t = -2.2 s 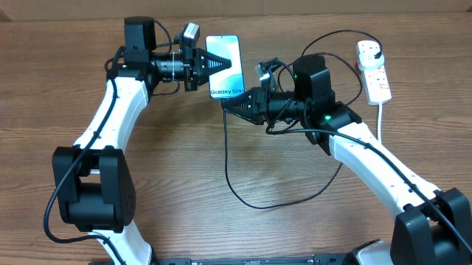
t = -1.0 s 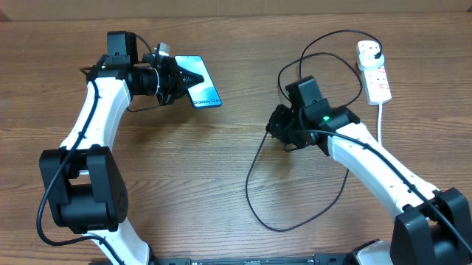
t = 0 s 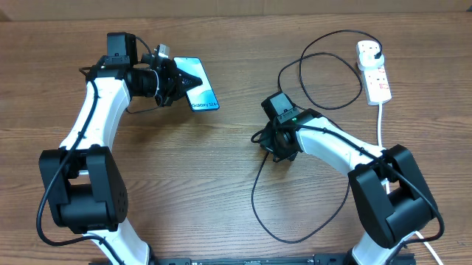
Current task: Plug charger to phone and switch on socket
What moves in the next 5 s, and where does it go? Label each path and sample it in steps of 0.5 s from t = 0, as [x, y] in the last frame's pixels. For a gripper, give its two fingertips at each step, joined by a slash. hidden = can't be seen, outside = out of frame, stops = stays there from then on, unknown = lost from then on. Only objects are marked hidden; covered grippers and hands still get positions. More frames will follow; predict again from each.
Galaxy phone with blue screen: [196, 84] [196, 84] [196, 84] [202, 77] [208, 71] [214, 74] [220, 76] [225, 78] stops
black charger cable plug: [268, 146] [268, 146] [268, 145] [250, 137] [235, 130] [233, 128] [232, 127] [231, 125] stops
robot's left gripper: [200, 84]/[200, 84] [200, 84]/[200, 84] [200, 84]/[200, 84] [205, 73]/[205, 72] [216, 72]/[216, 72] [228, 76]/[228, 76] [228, 76]/[228, 76] [233, 78]/[233, 78] stops
robot's right gripper: [269, 147]/[273, 149] [269, 147]/[273, 150] [271, 149]/[271, 149] [251, 141]/[251, 141] [235, 139]/[235, 139] [233, 140]/[233, 140] [232, 132]/[232, 132] stops

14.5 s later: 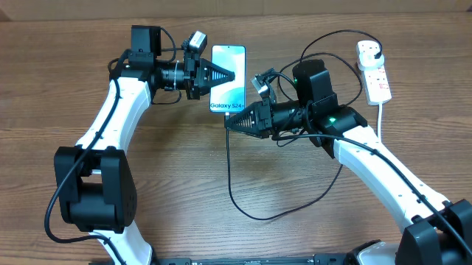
Galaxy phone with blue screen: [228, 79] [228, 78] [228, 78] [228, 78] [226, 77] [225, 77] [224, 75] [223, 72] [223, 71] [223, 71] [216, 75]
black charger cable plug: [227, 120] [227, 119] [227, 118] [227, 118] [226, 117] [225, 116] [227, 114] [230, 111] [233, 109] [234, 108] [228, 110]
robot's left gripper: [233, 78]/[233, 78] [233, 78]/[233, 78] [233, 78]/[233, 78] [233, 78]/[233, 78] [232, 77]/[232, 77] [230, 76]/[230, 76] [229, 75]/[229, 75] [229, 75]/[229, 75] [229, 75]/[229, 75] [231, 76]/[231, 76] [213, 76]/[213, 76]
robot's right gripper: [228, 126]/[228, 126] [228, 125]/[228, 125] [228, 123]/[228, 123] [229, 122]/[229, 122] [227, 120]/[227, 120] [226, 119]/[226, 119] [226, 117]/[226, 117] [231, 112]/[231, 112] [234, 105]/[235, 107] [235, 98]/[240, 106] [241, 100]/[252, 115]

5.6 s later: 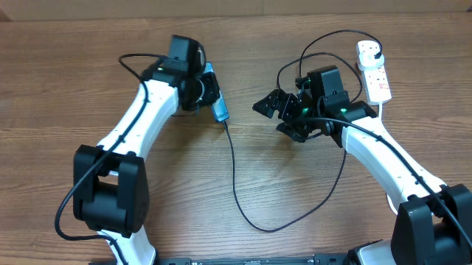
Galaxy phone with blue screen: [216, 92] [229, 93] [243, 98] [243, 101] [244, 103] stops
black charger cable plug: [225, 124] [239, 124] [253, 129] [252, 130] [250, 132] [249, 133] stops
robot's left gripper: [215, 96]/[215, 96] [231, 95]/[231, 95] [246, 103]/[247, 103] [244, 104]/[246, 103] [241, 105]/[244, 103] [236, 111]/[241, 107] [223, 111]/[229, 107] [205, 98]/[212, 95] [195, 87]/[223, 72] [165, 68]/[204, 60] [154, 102]/[200, 96]
robot's right gripper: [257, 109]/[279, 126] [258, 111]/[281, 129] [258, 113]/[282, 130] [258, 113]/[282, 131] [259, 113]/[282, 131] [259, 115]/[283, 132] [259, 115]/[283, 133] [261, 121]/[287, 136] [287, 94]/[324, 108] [344, 75]/[386, 93] [349, 59]/[391, 79]

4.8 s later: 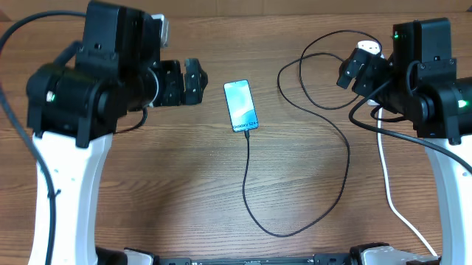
robot's left gripper: [154, 86]/[201, 82] [156, 114]/[199, 104] stops
robot's right gripper: [345, 70]/[387, 89] [366, 50]/[408, 70] [429, 28]/[464, 54] [412, 42]/[444, 61] [397, 62]/[427, 79] [386, 66]/[411, 87] [387, 69]/[409, 94] [384, 72]/[405, 97] [386, 65]/[405, 91] [388, 67]/[418, 82] [386, 68]/[417, 80]

